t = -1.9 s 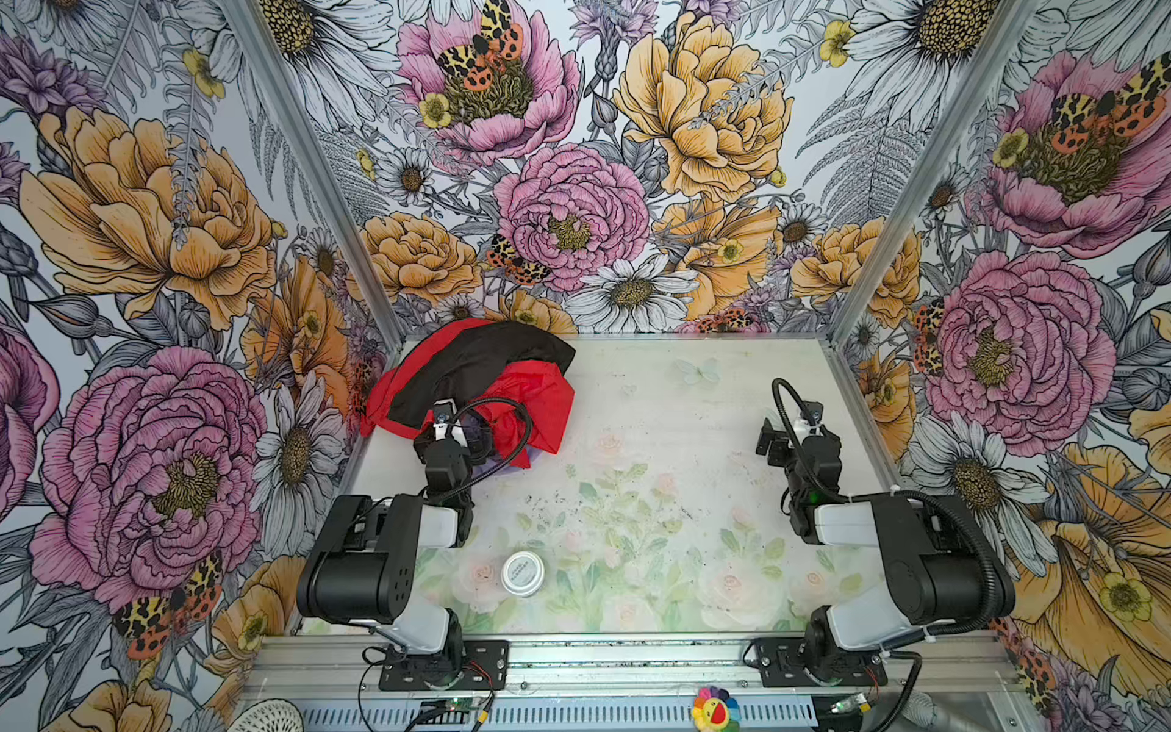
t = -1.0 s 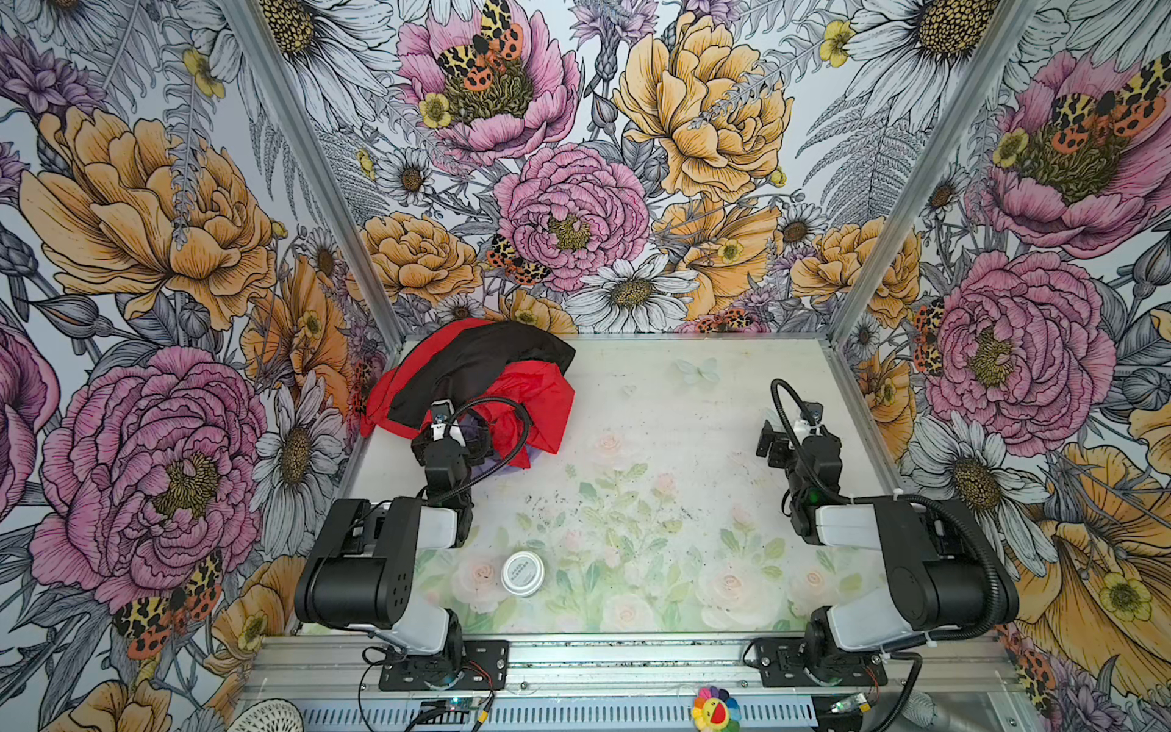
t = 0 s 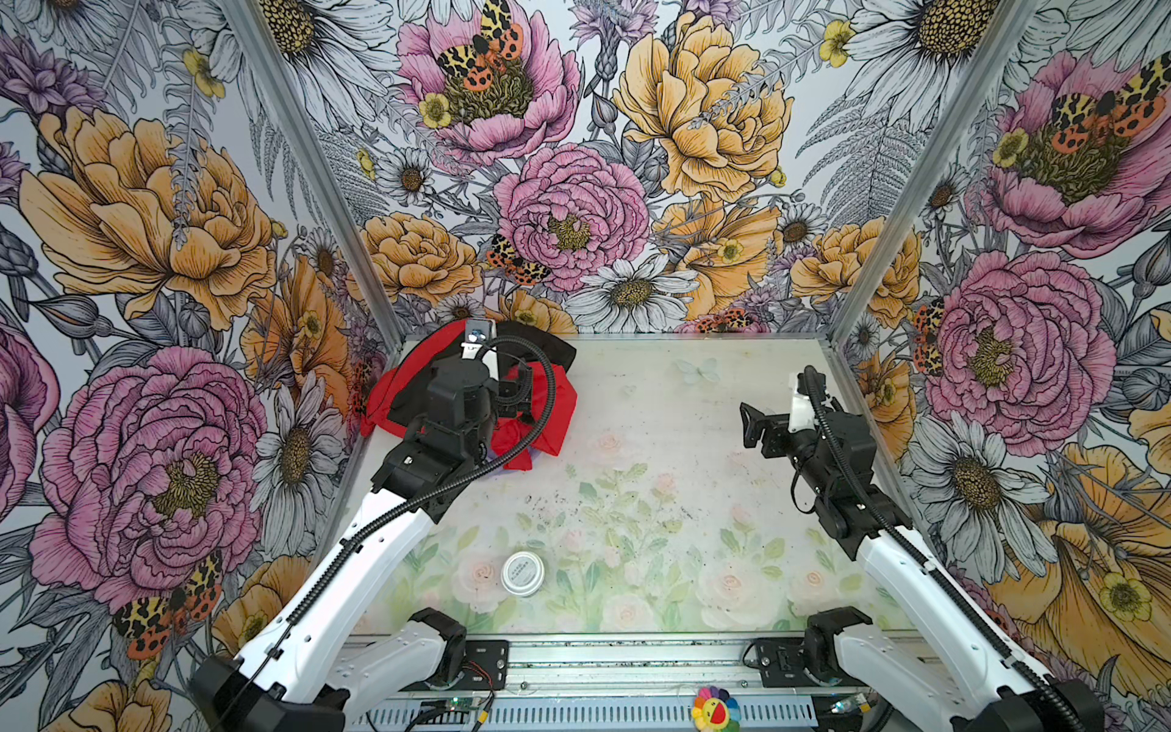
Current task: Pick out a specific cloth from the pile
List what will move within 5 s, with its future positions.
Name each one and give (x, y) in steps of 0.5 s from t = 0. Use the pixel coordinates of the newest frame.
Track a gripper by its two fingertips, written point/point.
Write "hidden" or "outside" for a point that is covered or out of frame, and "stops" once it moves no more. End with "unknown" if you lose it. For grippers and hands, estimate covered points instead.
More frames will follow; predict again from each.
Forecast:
black cloth: (476, 366) (476, 366) (475, 366) (475, 365) (474, 357) (474, 342) stops
left gripper: (520, 368)/(529, 401) (527, 387)/(542, 406) (529, 397)/(547, 407) (522, 386)/(535, 393) (505, 359)/(514, 363) (478, 330)/(487, 334) (465, 329)/(474, 332) stops
right gripper: (741, 404)/(747, 445) (732, 417)/(741, 455) (722, 426)/(735, 464) (709, 434)/(723, 469) (682, 443)/(699, 476) (607, 451)/(623, 480) (547, 444)/(559, 470) (525, 435)/(535, 461) (518, 432)/(525, 457) (522, 437)/(526, 451) (541, 425)/(543, 434)

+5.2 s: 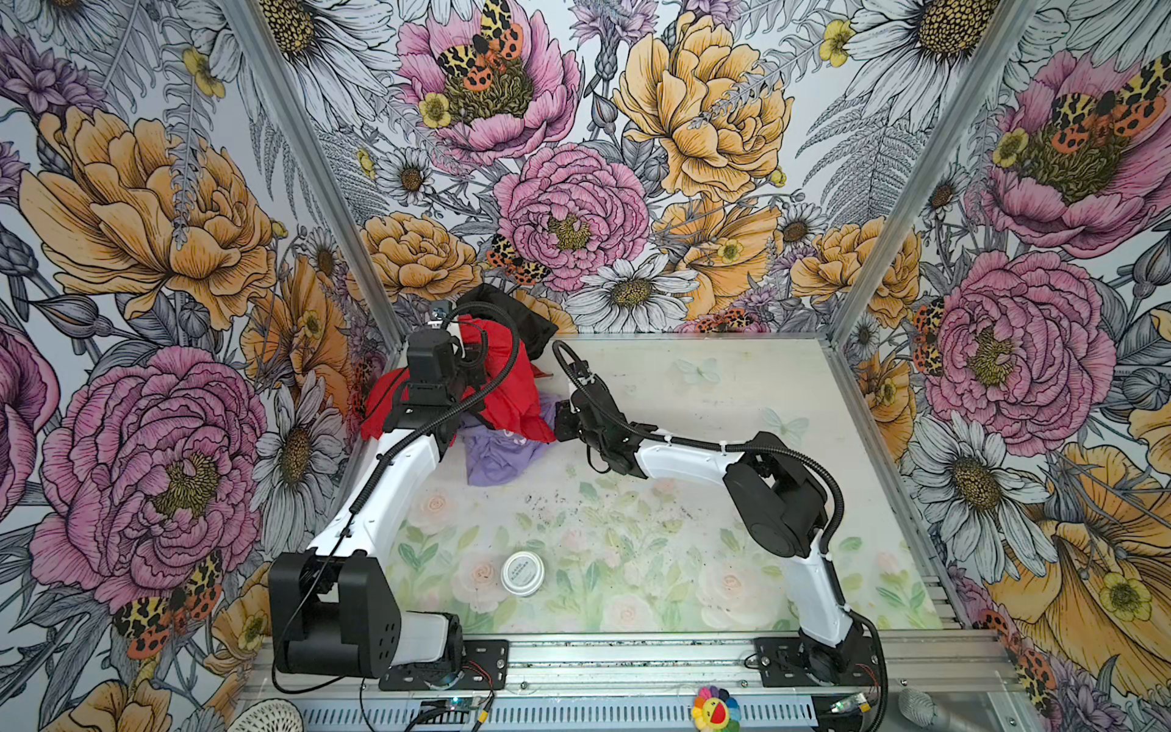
purple cloth: (507, 439) (543, 432) (571, 425) (593, 419) (593, 419) (603, 421) (615, 428) (618, 428) (618, 428) (617, 426) (618, 410)
right gripper: (553, 415)/(554, 425) (587, 393)/(589, 403) (602, 381)/(603, 390) (615, 371)/(615, 381) (621, 371)/(621, 381) (630, 372)/(630, 384) (629, 378)/(636, 407) (593, 415)/(604, 441) (611, 410)/(618, 429) (615, 395)/(618, 403) (628, 361)/(629, 368)

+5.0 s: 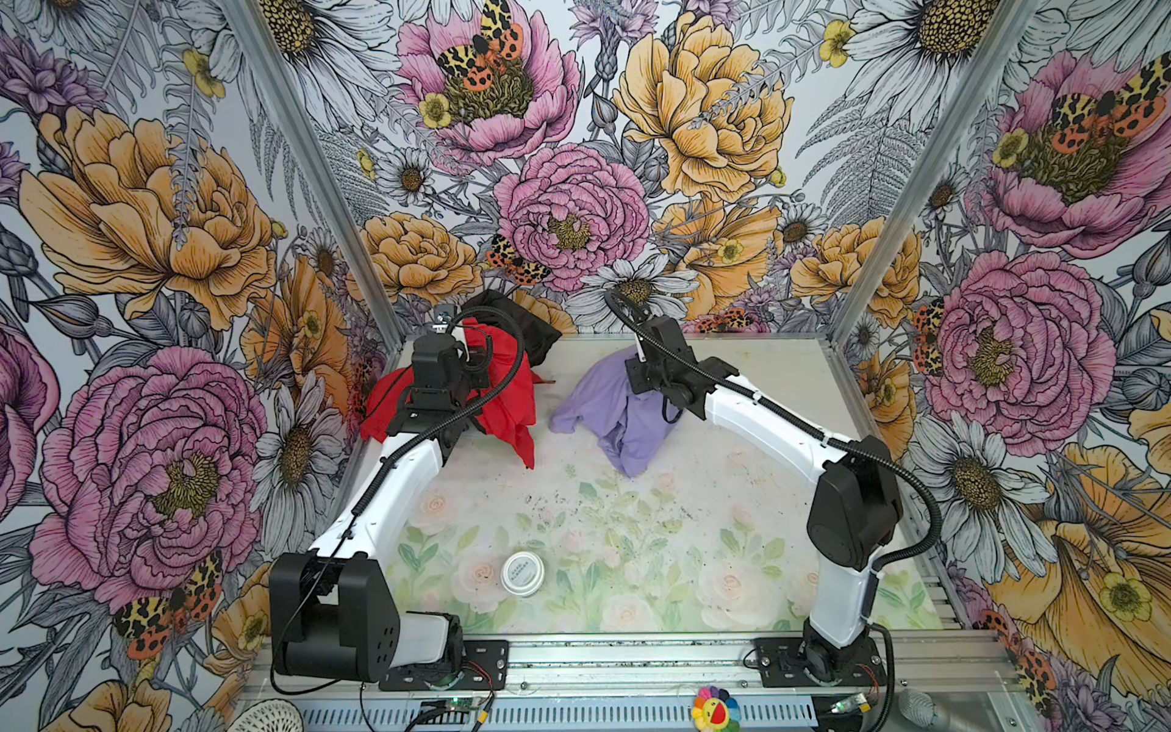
purple cloth: (618, 410) (629, 388) (650, 372) (674, 361) (699, 353) (735, 353) (764, 358) (771, 393) (774, 420) stops
right gripper: (628, 361)/(629, 368) (646, 337)/(648, 344) (667, 325)/(669, 333) (693, 314)/(694, 322) (720, 305)/(721, 313) (756, 299)/(757, 307) (784, 303)/(786, 310) (777, 335)/(779, 342) (766, 369)/(767, 376) (753, 390)/(754, 397) (747, 399)/(748, 408)

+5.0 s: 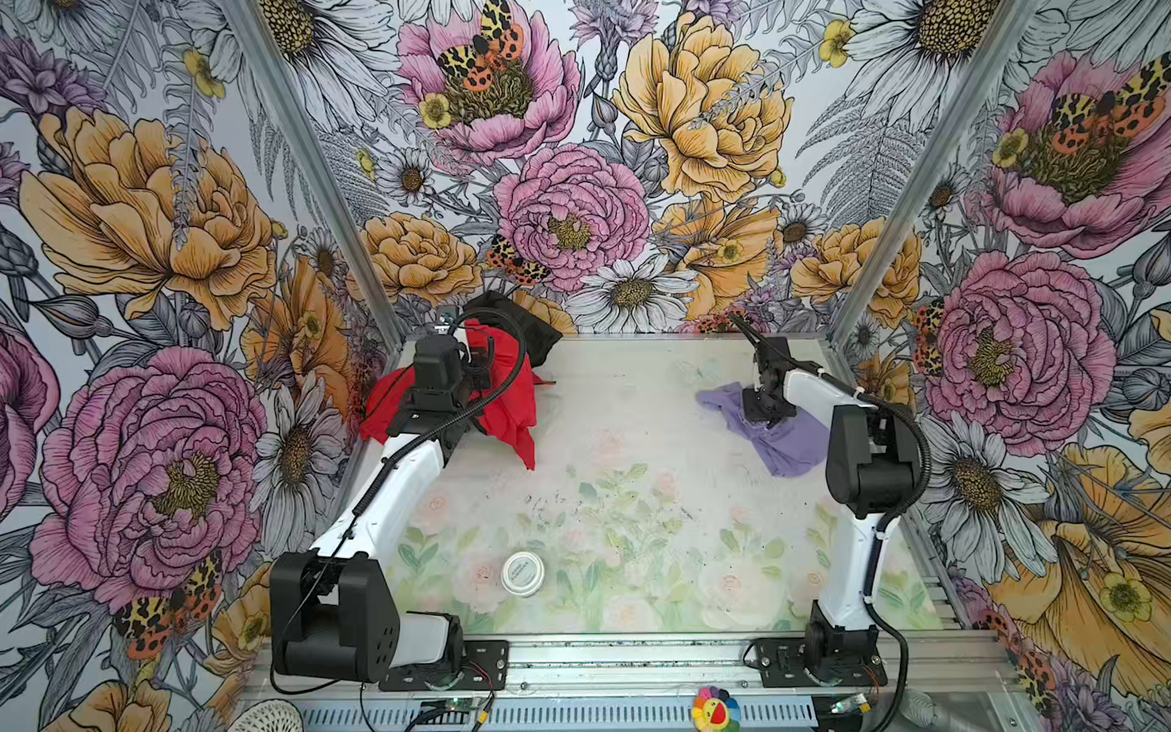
red cloth: (456, 388) (456, 388) (456, 388) (456, 388) (463, 399) (468, 404) (471, 414) (474, 429) stops
black cloth: (481, 346) (481, 346) (481, 346) (481, 346) (483, 371) (483, 386) stops
left gripper: (467, 339)/(476, 342) (467, 339)/(476, 342) (467, 339)/(476, 342) (467, 339)/(476, 342) (474, 344)/(496, 348) (481, 348)/(505, 357) (461, 363)/(487, 373) (438, 391)/(471, 395) (412, 432)/(457, 430) (404, 476)/(472, 457) (414, 469)/(479, 453)
right gripper: (747, 399)/(748, 408) (745, 392)/(750, 417) (748, 371)/(752, 399) (750, 342)/(752, 375) (765, 329)/(768, 364) (758, 337)/(763, 373) (750, 349)/(756, 384) (751, 357)/(758, 394) (755, 380)/(759, 417) (761, 421)/(758, 454) (759, 426)/(755, 456)

